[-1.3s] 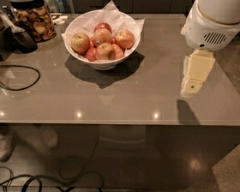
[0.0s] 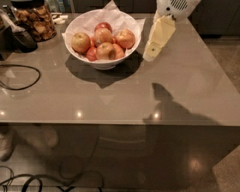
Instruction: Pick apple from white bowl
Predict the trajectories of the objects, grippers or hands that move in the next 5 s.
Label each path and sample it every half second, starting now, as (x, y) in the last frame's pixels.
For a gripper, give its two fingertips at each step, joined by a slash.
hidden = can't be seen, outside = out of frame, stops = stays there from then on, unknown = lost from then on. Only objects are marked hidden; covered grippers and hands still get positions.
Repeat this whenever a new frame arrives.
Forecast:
robot gripper with yellow fingers: (147, 59)/(155, 19) (138, 53)/(147, 17) (125, 49)/(135, 17) (110, 46)/(121, 18) (95, 44)/(107, 20) (93, 43)/(105, 21) (93, 49)/(106, 27) (94, 51)/(107, 30) (96, 54)/(108, 33) stops

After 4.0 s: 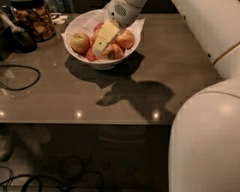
robot gripper with yellow fingers: (96, 54)/(108, 33) (95, 54)/(108, 34) (94, 53)/(108, 34) (94, 53)/(108, 35) (94, 53)/(109, 36) (94, 54)/(109, 37) (94, 56)/(110, 39) (94, 56)/(110, 40) (94, 57)/(111, 41) (94, 58)/(112, 43) (95, 60)/(113, 44)

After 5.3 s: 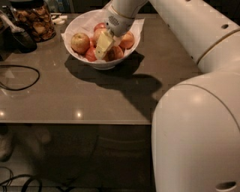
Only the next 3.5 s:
red-yellow apple: (105, 52) (106, 52) (106, 52) (105, 52) (105, 52) (104, 50) (103, 46) (99, 40)
robot gripper with yellow fingers: (98, 59)/(112, 45) (100, 59)/(111, 46) (100, 59)/(111, 46) (99, 58)/(110, 45) (99, 56)/(110, 44) (99, 54)/(110, 41) (97, 49)/(109, 37) (94, 43)/(106, 31)

